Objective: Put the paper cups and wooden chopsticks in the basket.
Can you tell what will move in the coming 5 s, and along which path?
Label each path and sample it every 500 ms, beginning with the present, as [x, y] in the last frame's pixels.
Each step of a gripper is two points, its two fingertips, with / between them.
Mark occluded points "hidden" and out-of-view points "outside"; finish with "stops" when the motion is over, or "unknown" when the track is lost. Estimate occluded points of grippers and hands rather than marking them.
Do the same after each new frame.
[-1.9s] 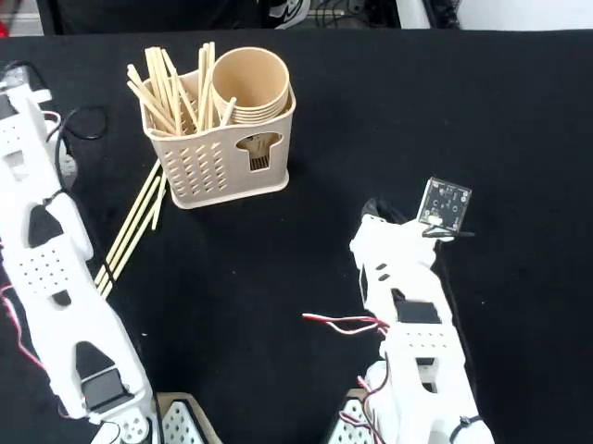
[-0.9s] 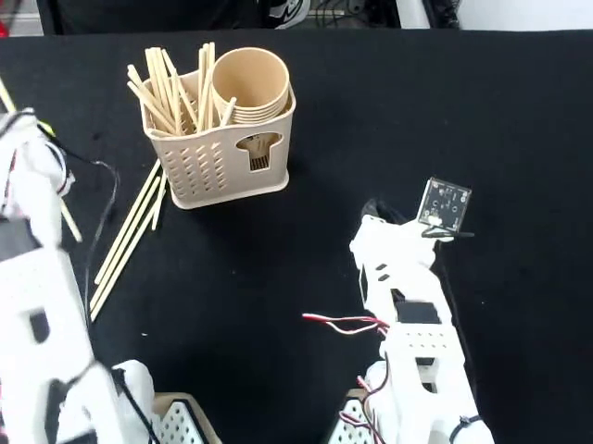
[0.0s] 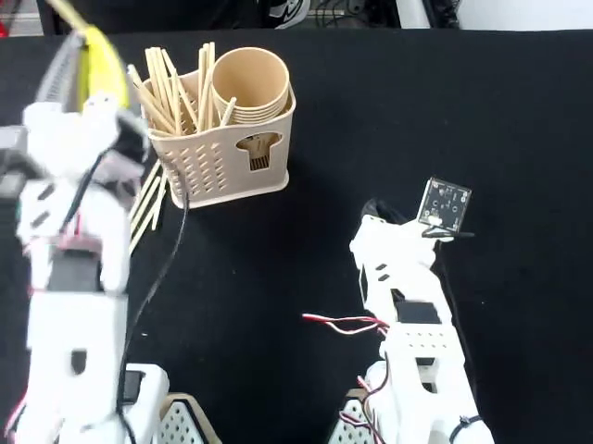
wooden chopstick: [104, 48] [168, 120] [167, 125] stops
wooden chopstick: [122, 248] [122, 248] [122, 248] [122, 248] [122, 248] [122, 248] [113, 264] [83, 215] [57, 133] [72, 57] [122, 74]
left gripper: [76, 31]/[90, 27] [131, 72]/[160, 63] [91, 132]/[135, 125] [83, 210]/[120, 210] [111, 232]/[138, 236] [122, 235]/[136, 240] [120, 237]/[128, 240] [80, 188]/[88, 188] [33, 111]/[44, 107] [36, 34]/[48, 29] [93, 50]/[108, 42]

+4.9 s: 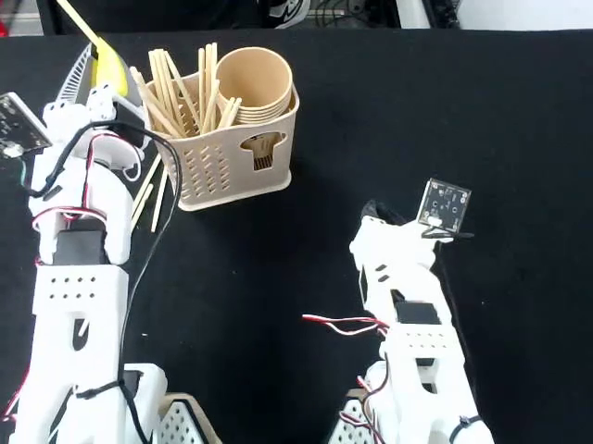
wooden chopstick: [113, 63] [159, 117] [167, 127] stops
wooden chopstick: [117, 259] [117, 259] [117, 259] [117, 259] [117, 258] [110, 248] [100, 233] hidden [41, 69] [107, 37] [130, 71]
wooden chopstick: [129, 219] [129, 219] [129, 219] [129, 219] [129, 219] [122, 218] [112, 216] stops
left gripper: [90, 43]/[100, 39] [105, 74]/[139, 56] [30, 151]/[76, 141] [68, 213]/[105, 213] [107, 212]/[136, 216] [116, 206]/[132, 211] [78, 194]/[86, 196] [13, 153]/[22, 150] [10, 49]/[19, 45] [53, 12]/[69, 11] [56, 70]/[80, 69]

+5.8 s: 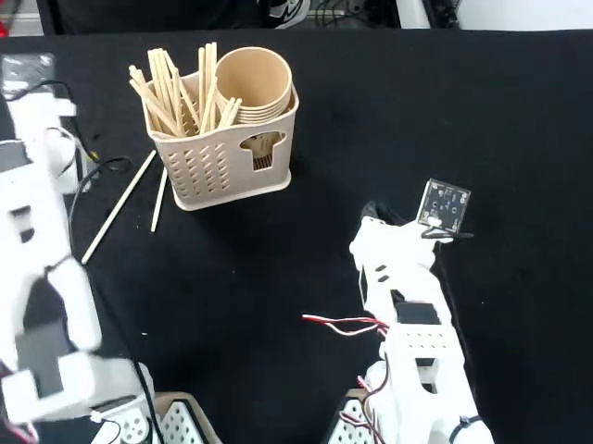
wooden chopstick: [112, 216] [112, 215] [111, 205] hidden [57, 153] [64, 100] [82, 60] [102, 30] [132, 55] [163, 116] [165, 122]
left gripper: [61, 159]/[96, 156] [98, 179]/[126, 182] [111, 182]/[123, 185] [91, 171]/[99, 172] [50, 140]/[59, 138] [24, 74]/[38, 70] [41, 32]/[55, 29] [71, 2]/[83, 2] [100, 22]/[110, 18] [105, 79]/[146, 64] [68, 178]/[110, 169]

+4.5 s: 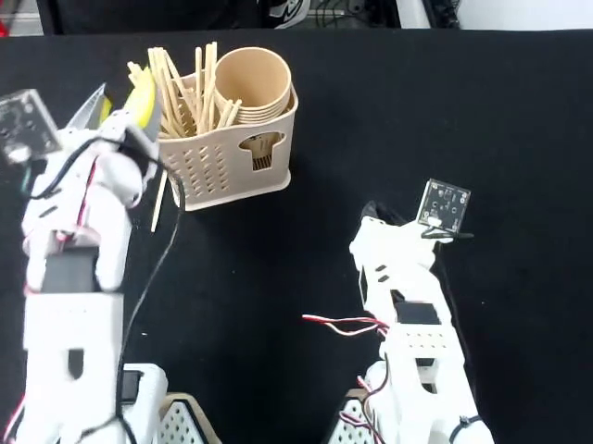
wooden chopstick: [166, 172] [166, 172] [166, 172] [166, 172] [155, 179] [129, 187] [60, 198] [55, 152] [108, 77] [140, 67] [116, 110]
left gripper: [105, 83]/[148, 68] [65, 185]/[107, 176] [100, 196]/[138, 191] [127, 199]/[160, 195] [133, 202]/[152, 200] [125, 211]/[132, 212] [59, 213]/[68, 211] [58, 165]/[68, 161] [111, 91]/[122, 88] [137, 74]/[150, 70] [140, 77]/[161, 69]

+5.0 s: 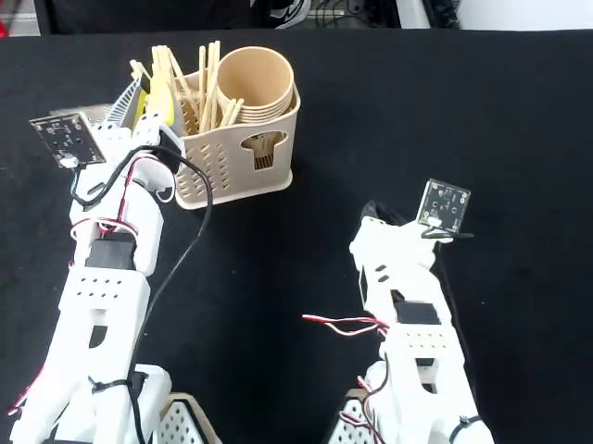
wooden chopstick: [116, 110] [143, 207] [141, 215] [141, 215] [141, 215] [120, 223] [105, 204] [85, 172] [84, 97] [116, 80] [157, 110]
left gripper: [140, 77]/[161, 69] [89, 86]/[111, 78] [44, 154]/[71, 145] [74, 191]/[96, 178] [85, 185]/[106, 170] [80, 176]/[88, 171] [57, 145]/[66, 141] [37, 111]/[45, 106] [26, 57]/[40, 52] [65, 42]/[79, 37] [119, 76]/[150, 69]

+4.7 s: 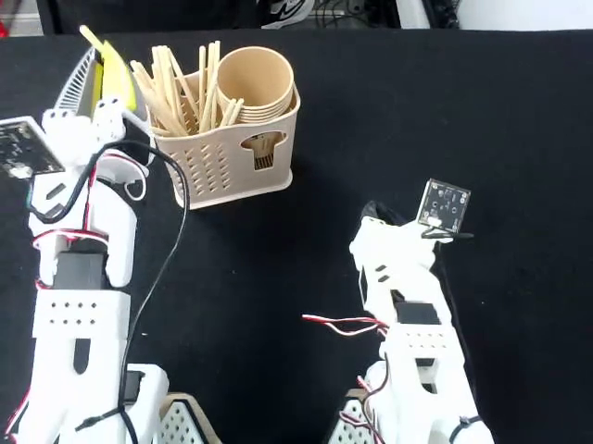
wooden chopstick: [138, 89] [170, 124] stops
left gripper: [94, 46]/[106, 42] [136, 95]/[180, 87] [114, 171]/[151, 166] [101, 234]/[131, 233] [121, 244]/[142, 245] [123, 250]/[144, 251] [127, 275]/[144, 277] [130, 289]/[145, 291] [128, 292]/[142, 294] stops
right gripper: [369, 203]/[376, 201] [369, 203]/[376, 201] [357, 205]/[365, 203] [352, 204]/[359, 202] [365, 198]/[373, 197] [364, 224]/[371, 223] [366, 273]/[374, 272] [374, 296]/[381, 295] stops

